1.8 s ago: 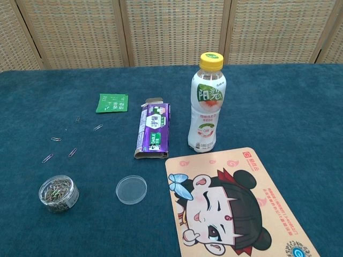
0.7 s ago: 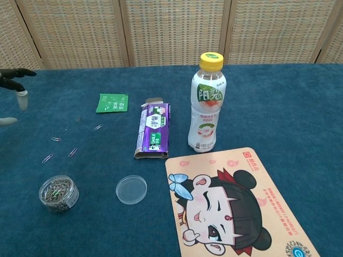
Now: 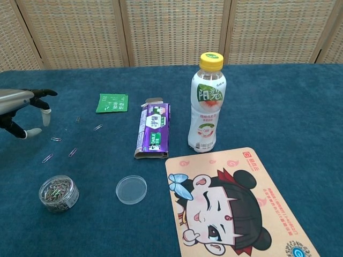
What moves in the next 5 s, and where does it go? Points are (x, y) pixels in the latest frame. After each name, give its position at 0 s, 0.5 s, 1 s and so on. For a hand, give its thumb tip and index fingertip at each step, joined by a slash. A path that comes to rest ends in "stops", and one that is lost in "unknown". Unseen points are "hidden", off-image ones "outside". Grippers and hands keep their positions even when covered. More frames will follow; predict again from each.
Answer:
silver paper clip: (56, 139) (56, 139) (56, 139) (56, 139) (56, 125) (48, 164) (44, 185) (50, 192) stops
left robot hand: (41, 130)/(46, 126) (47, 139)/(51, 135) (54, 141)/(57, 138) (55, 140)/(55, 139) (54, 125)/(56, 124) (47, 164)/(49, 163) (42, 185)/(44, 179) (28, 174)/(57, 140) (20, 149)/(38, 148) (32, 149)/(43, 159) (35, 152)/(44, 162)

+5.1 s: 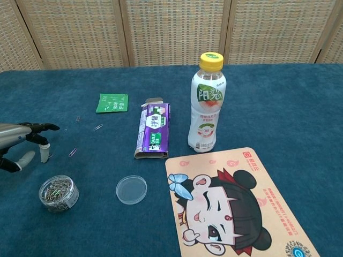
silver paper clip: (47, 158) (42, 155) (42, 155) (42, 155) (42, 155) (42, 155) (42, 155) (42, 153) (43, 147) (48, 157) (44, 179)
left robot hand: (34, 152)/(44, 162) (24, 142)/(33, 150) (18, 149)/(25, 140) (28, 153)/(31, 144) (35, 156)/(37, 148) (40, 157)/(41, 151) (42, 157)/(42, 154) (41, 155)/(42, 152) (43, 149)/(44, 146) (47, 159)/(49, 156) (43, 181)/(46, 177)

